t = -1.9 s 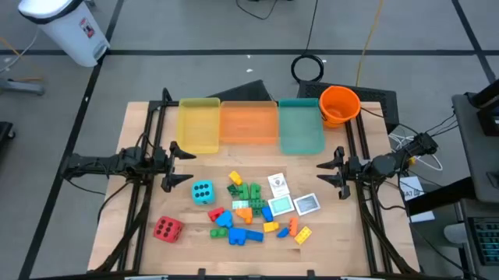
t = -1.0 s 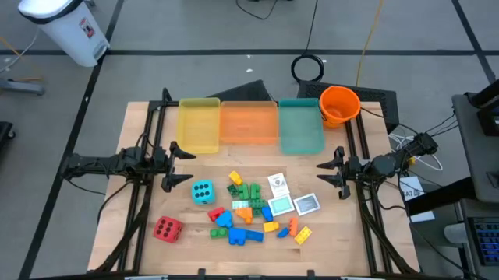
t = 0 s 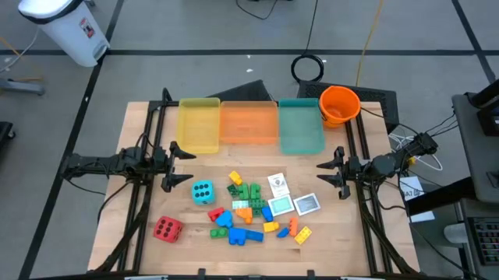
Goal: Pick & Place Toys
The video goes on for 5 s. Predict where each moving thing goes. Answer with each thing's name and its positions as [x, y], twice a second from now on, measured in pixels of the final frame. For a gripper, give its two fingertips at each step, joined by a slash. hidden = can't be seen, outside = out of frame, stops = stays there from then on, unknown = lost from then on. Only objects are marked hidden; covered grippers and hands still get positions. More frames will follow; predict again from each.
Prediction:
black-backed card deck: [306, 204] [306, 204] [306, 204] [306, 204] [306, 204] [306, 204] [306, 201] [304, 193] [302, 185] [301, 179] [306, 180]
robot's right gripper: [315, 177]/[314, 170] [315, 177]/[314, 170] [319, 173]/[318, 165] [320, 171]/[320, 163] [321, 168]/[320, 158] [314, 207]/[305, 185] [307, 214]/[300, 195] [309, 213]/[302, 195] [304, 204]/[301, 192] [294, 172]/[295, 164] [298, 189]/[299, 176]

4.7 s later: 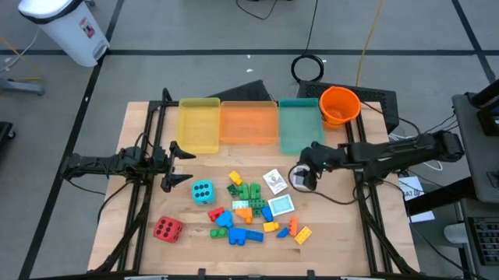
black-backed card deck: [301, 177] [310, 182] [319, 187] [319, 190] hidden hidden hidden hidden [295, 140] hidden hidden
robot's right gripper: [294, 173]/[296, 165] [301, 196]/[300, 185] [322, 199]/[321, 188] [321, 201]/[323, 183] [317, 197]/[324, 180] [315, 196]/[323, 180] [323, 193]/[327, 183] [321, 190]/[321, 189] [288, 163]/[288, 162] [291, 126]/[292, 125] [292, 128]/[295, 126]

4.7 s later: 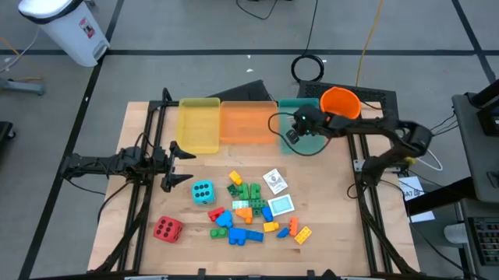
blue-backed card deck: [281, 205] [281, 205] [281, 205] [281, 205] [281, 205] [281, 205] [281, 205] [281, 205] [284, 193] [287, 163] [293, 127]
robot's right gripper: [293, 126]/[294, 125] [290, 127]/[294, 123] [296, 114]/[302, 108] [283, 128]/[288, 121] [274, 186]/[272, 170] [277, 215]/[273, 196] [285, 214]/[280, 197] [285, 210]/[281, 197] [288, 206]/[284, 192] [282, 166]/[287, 153] [289, 131]/[298, 124]

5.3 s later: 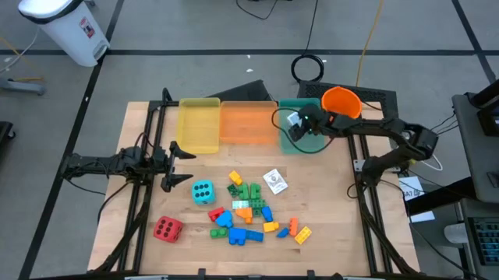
white card deck: [275, 181] [275, 181] [275, 181] [275, 181] [275, 181] [288, 182] [295, 183] [301, 182] [305, 182] [305, 182] [299, 180]
robot's right gripper: [293, 127]/[302, 121] [290, 128]/[301, 121] [288, 128]/[300, 119] [277, 165]/[281, 150] [273, 189]/[275, 179] [292, 186]/[292, 185] [308, 180]/[309, 178] [305, 190]/[304, 174] [305, 192]/[305, 174] [305, 190]/[305, 176] [300, 189]/[301, 177]

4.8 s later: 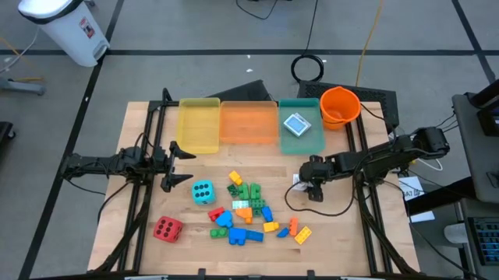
white card deck: [304, 182] [292, 176] [293, 136] [294, 123] [293, 126] [291, 132] [290, 138] stops
robot's right gripper: [304, 189]/[305, 177] [290, 183]/[292, 170] [287, 139]/[294, 130] [294, 124]/[303, 117] [293, 129]/[302, 121] [291, 128]/[301, 118] [295, 139]/[302, 126] [308, 175]/[307, 168] [312, 175]/[312, 175] [315, 172]/[315, 172] [320, 174]/[320, 174]

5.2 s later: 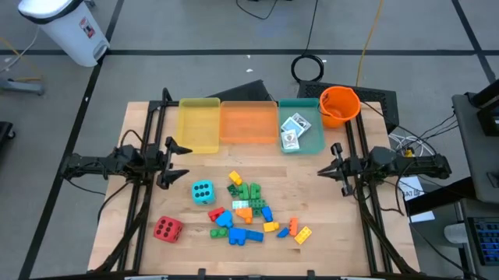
large turquoise die: [203, 191] [203, 191] [203, 191] [203, 191] [203, 191] [203, 191] [202, 189] [203, 188] [203, 189] [201, 172] [198, 153]
robot's left gripper: [192, 151]/[189, 170] [193, 152]/[188, 170] [192, 147]/[189, 161] [203, 161]/[204, 179] [204, 176]/[208, 196] [196, 182]/[205, 199] [198, 183]/[203, 199] [203, 187]/[206, 198] [200, 188]/[205, 197] [195, 174]/[200, 180] [189, 136]/[194, 140]

